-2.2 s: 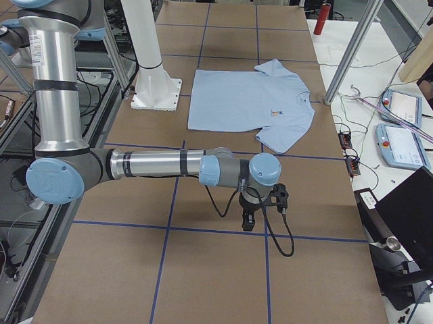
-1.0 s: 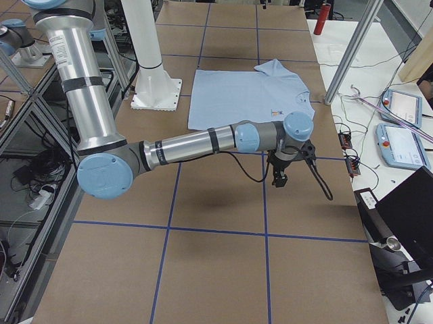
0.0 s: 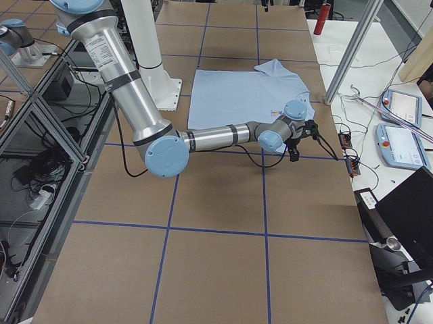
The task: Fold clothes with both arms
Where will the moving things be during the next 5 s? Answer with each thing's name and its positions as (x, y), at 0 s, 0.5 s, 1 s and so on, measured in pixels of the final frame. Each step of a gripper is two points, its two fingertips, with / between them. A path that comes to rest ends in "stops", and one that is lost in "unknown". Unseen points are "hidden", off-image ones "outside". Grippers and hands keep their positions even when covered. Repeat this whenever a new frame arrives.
robot's left gripper: (272, 7)/(267, 13) (273, 7)/(268, 12) (273, 6)/(268, 12) (273, 6)/(268, 12) (273, 6)/(268, 12) (274, 6)/(269, 12) (274, 6)/(269, 12) (275, 6)/(270, 12) (276, 6)/(271, 11) (278, 9)/(274, 15) (279, 27)/(278, 33)
robot's right gripper: (286, 144)/(292, 160) (282, 143)/(287, 158) (279, 143)/(284, 156) (281, 148)/(283, 153) (281, 150)/(282, 154) (283, 150)/(283, 150) (286, 129)/(286, 129) (293, 107)/(293, 107) (292, 106)/(293, 107) (290, 106)/(295, 115) (289, 107)/(292, 119)

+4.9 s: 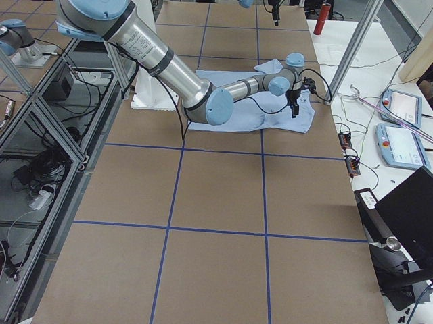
robot's left gripper: (278, 24)/(277, 30) (281, 43)/(282, 50) (279, 54)/(279, 61) (277, 57)/(278, 63) (276, 59)/(276, 64) (276, 61)/(276, 63) (277, 62)/(277, 62) (275, 69)/(275, 69) (277, 87)/(277, 87) (281, 86)/(282, 88) (273, 74)/(275, 81)
robot's right gripper: (289, 107)/(292, 118) (290, 114)/(292, 128) (287, 112)/(288, 127) (286, 112)/(286, 126) (285, 112)/(286, 126) (285, 112)/(286, 126) (285, 113)/(286, 127) (284, 114)/(285, 128) (284, 116)/(285, 130) (282, 116)/(283, 130) (274, 116)/(274, 130)

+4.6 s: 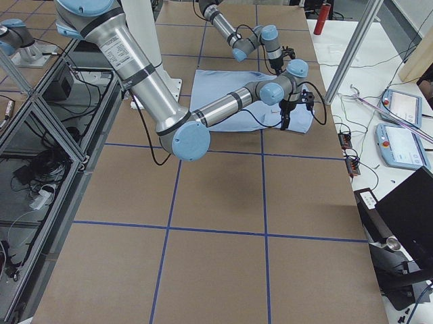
robot's left gripper: (282, 84)/(283, 87) (268, 69)/(270, 76) (255, 54)/(254, 60) (250, 48)/(249, 54) (250, 47)/(249, 53) (250, 47)/(249, 53) (250, 47)/(248, 52) (250, 47)/(249, 52) (239, 50)/(240, 55) (211, 60)/(214, 66) (202, 65)/(204, 73)
robot's right gripper: (282, 116)/(282, 130) (267, 116)/(266, 130) (234, 110)/(232, 123) (203, 112)/(200, 125) (193, 119)/(191, 131) (192, 123)/(190, 134) (192, 125)/(190, 133) (190, 127)/(190, 127) (190, 120)/(190, 120) (191, 113)/(191, 113) (192, 111)/(192, 112)

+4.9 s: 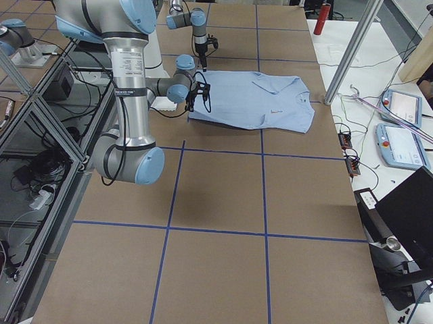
light blue t-shirt: (251, 101) (251, 101) (252, 101) (252, 101) (251, 100) (249, 99) (247, 98) (243, 98) (235, 98) (234, 99) (240, 101)
robot's left gripper: (203, 65)/(205, 72) (199, 67)/(200, 75) (199, 68)/(200, 75) (199, 69)/(200, 75) (199, 71)/(200, 74) (199, 72)/(199, 73) (197, 66)/(197, 66) (188, 59)/(188, 59) (178, 50)/(178, 50) (192, 49)/(192, 49) (215, 48)/(215, 48)
robot's right gripper: (192, 111)/(192, 112) (192, 111)/(192, 112) (193, 111)/(193, 112) (193, 111)/(193, 111) (194, 110)/(194, 111) (194, 110)/(194, 111) (192, 107)/(192, 107) (177, 102)/(177, 102) (166, 97)/(166, 98) (188, 98)/(187, 98) (220, 101)/(220, 101)

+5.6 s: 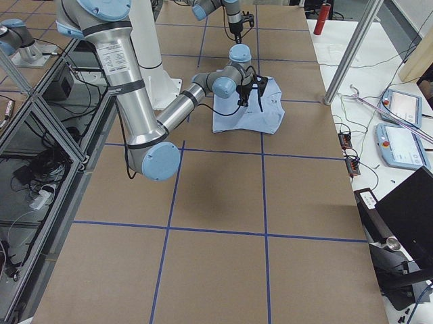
light blue t-shirt: (246, 103) (248, 103) (250, 103) (252, 103) (252, 103) (252, 103) (252, 103) (251, 103) (249, 105) (246, 107) (240, 110)
robot's left gripper: (239, 51)/(239, 51) (259, 60)/(259, 60) (266, 67)/(266, 67) (267, 69)/(267, 69) (268, 69)/(268, 69) (268, 65)/(270, 70) (268, 58)/(271, 66) stops
robot's right gripper: (244, 105)/(244, 105) (268, 113)/(267, 113) (274, 121)/(274, 121) (275, 124)/(275, 124) (275, 121)/(275, 122) (275, 119)/(272, 128) (256, 117)/(252, 132) (232, 120)/(228, 134) (226, 123)/(224, 135) (223, 129)/(223, 129) (203, 136)/(202, 136)

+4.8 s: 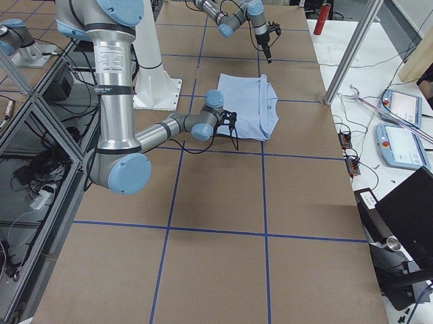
light blue t-shirt: (245, 108) (233, 113) (222, 117) (210, 122) (210, 122) (210, 122) (210, 122) (210, 122) (210, 122) (212, 120) (213, 119)
robot's left gripper: (267, 56)/(270, 63) (267, 56)/(269, 63) (266, 56)/(269, 63) (256, 58)/(258, 65) (227, 74)/(233, 79) (209, 81)/(216, 87) (206, 82)/(212, 88) (206, 83)/(212, 88) (209, 86)/(209, 87) (214, 85)/(214, 85) (231, 76)/(232, 76)
robot's right gripper: (216, 132)/(216, 132) (182, 137)/(182, 137) (161, 133)/(160, 136) (179, 116)/(175, 131) (211, 105)/(206, 121) (221, 99)/(216, 116) stops

